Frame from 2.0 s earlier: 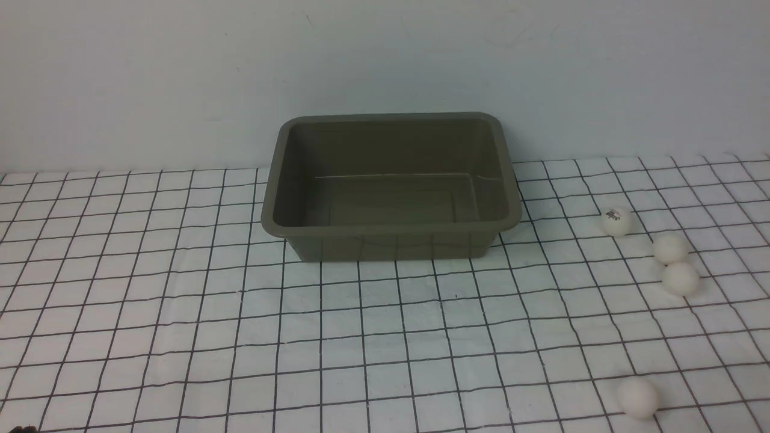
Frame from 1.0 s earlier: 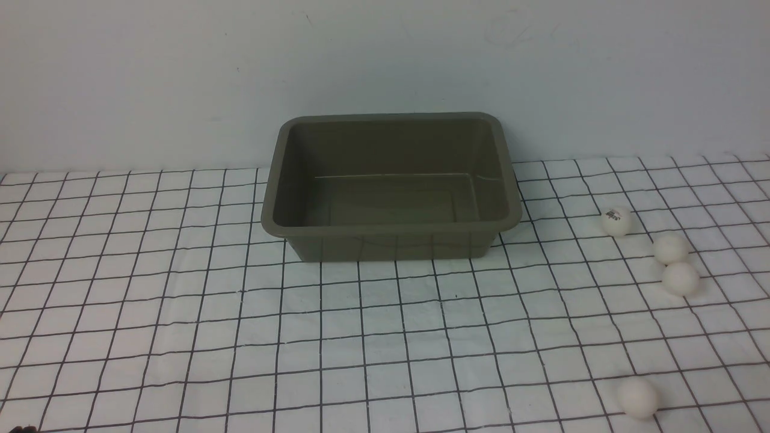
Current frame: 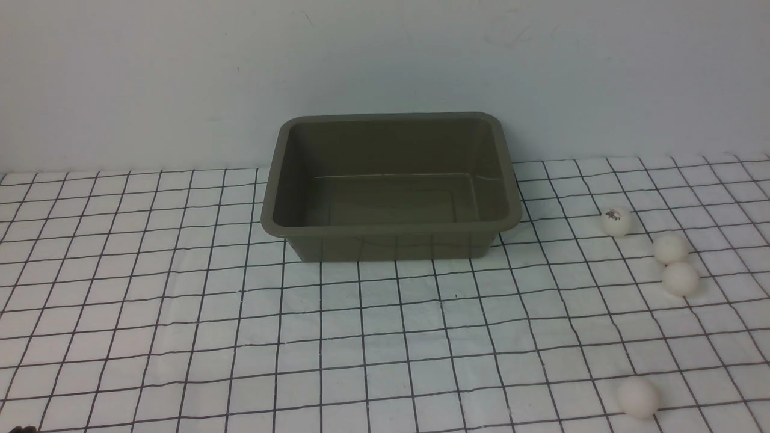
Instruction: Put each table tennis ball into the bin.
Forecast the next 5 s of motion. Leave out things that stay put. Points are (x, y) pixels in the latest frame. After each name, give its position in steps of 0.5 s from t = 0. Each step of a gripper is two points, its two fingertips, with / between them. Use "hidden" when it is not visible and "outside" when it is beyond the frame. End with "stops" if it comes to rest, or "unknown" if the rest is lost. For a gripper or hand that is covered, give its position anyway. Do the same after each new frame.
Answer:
robot's right gripper: outside outside (727, 293)/(727, 293) (663, 216)/(663, 215) outside outside (750, 288)/(750, 288) (681, 329)/(682, 328) (662, 341)/(696, 329) (633, 382)/(687, 366) (617, 393)/(669, 378)

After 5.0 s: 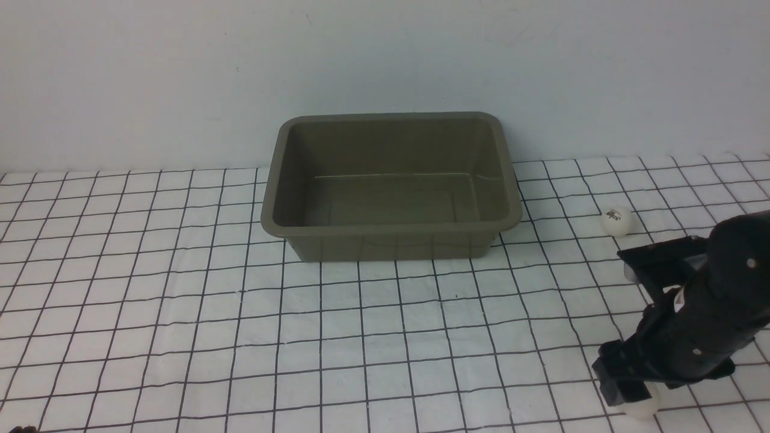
white table tennis ball: (639, 397) (639, 397) (599, 306) (518, 205) (456, 220) (399, 213) (366, 211) (339, 212) (322, 214) stops
white table tennis ball: (617, 220) (617, 220) (617, 220) (617, 220) (617, 220) (617, 220) (617, 220) (617, 220) (616, 212) (614, 190) hidden
robot's right gripper: (617, 393)/(669, 378) (617, 407)/(661, 394) (603, 338)/(636, 328) (501, 182)/(531, 174) (437, 196)/(466, 187) (452, 110)/(488, 95) (618, 156)/(659, 145) (606, 209)/(644, 200) (595, 234)/(629, 225) (587, 176)/(614, 171) (449, 123)/(474, 113)

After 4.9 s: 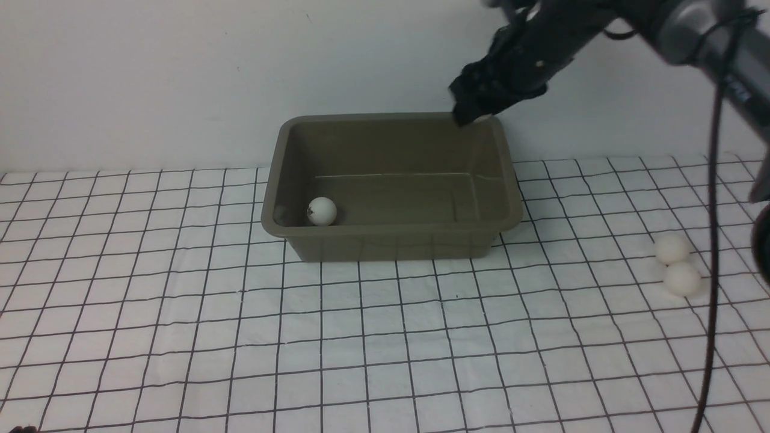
white table tennis ball: hidden (432, 213) (409, 219) (380, 215) (370, 211) (364, 208) (365, 208) (374, 213) (379, 216) stops
white table tennis ball: (671, 248) (671, 248) (671, 248) (671, 248) (672, 248) (672, 249) (668, 239) (656, 215) (583, 191) (469, 166) (470, 160)
robot's right gripper: (487, 107)/(512, 100) (421, 179)/(445, 164) (438, 148)/(472, 128) (639, 131)/(686, 117) (668, 213)/(714, 204) (667, 244)/(711, 236) (650, 252)/(692, 249) (649, 254)/(680, 251) (539, 110)/(565, 110) (449, 166)/(475, 155) (442, 174)/(470, 165)

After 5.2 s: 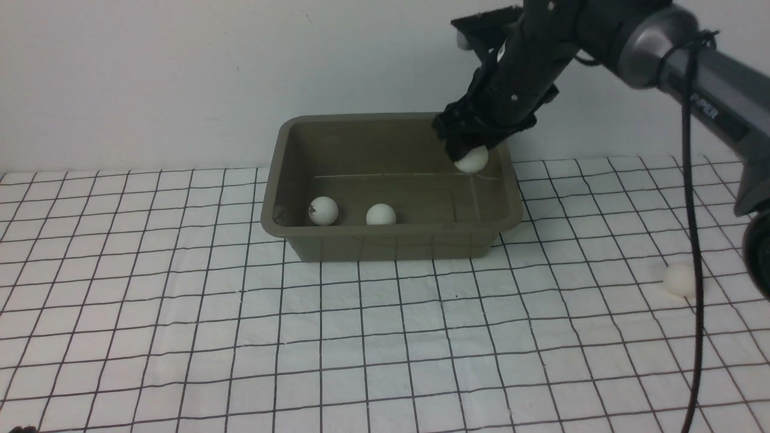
white table tennis ball: (470, 158) (463, 203) (461, 197) (461, 187) (460, 203) (460, 207) (459, 201) stops
white table tennis ball: (681, 279) (681, 279) (681, 279) (681, 279) (681, 279) (681, 279) (662, 235) (641, 188) (515, 152) (457, 208) (427, 234)
robot's right gripper: (452, 151)/(481, 141) (481, 120)/(512, 108) (673, 168)/(713, 159) (675, 240)/(714, 231) (675, 269)/(713, 260) (667, 276)/(704, 273) (663, 286)/(698, 282) (659, 261)/(691, 259) (495, 120)/(523, 114) (449, 188)/(479, 176) (468, 183)/(500, 167)

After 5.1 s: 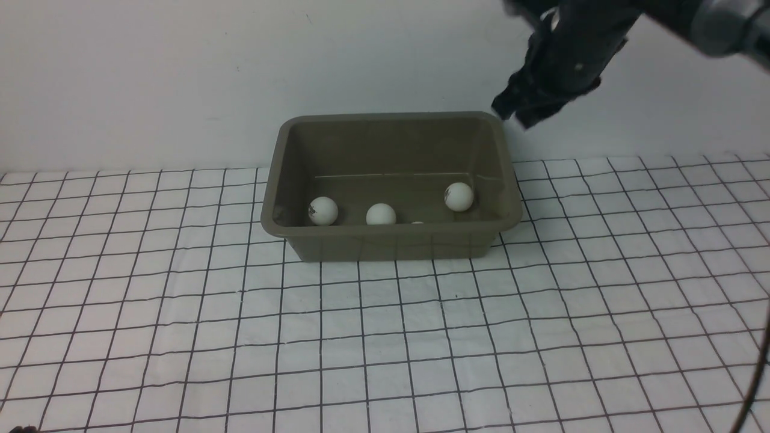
white table tennis ball: (417, 235) (412, 233) (406, 232) (401, 231) (406, 231) (413, 232) stops
robot's right gripper: (498, 150)/(524, 133) outside outside outside outside outside outside stops

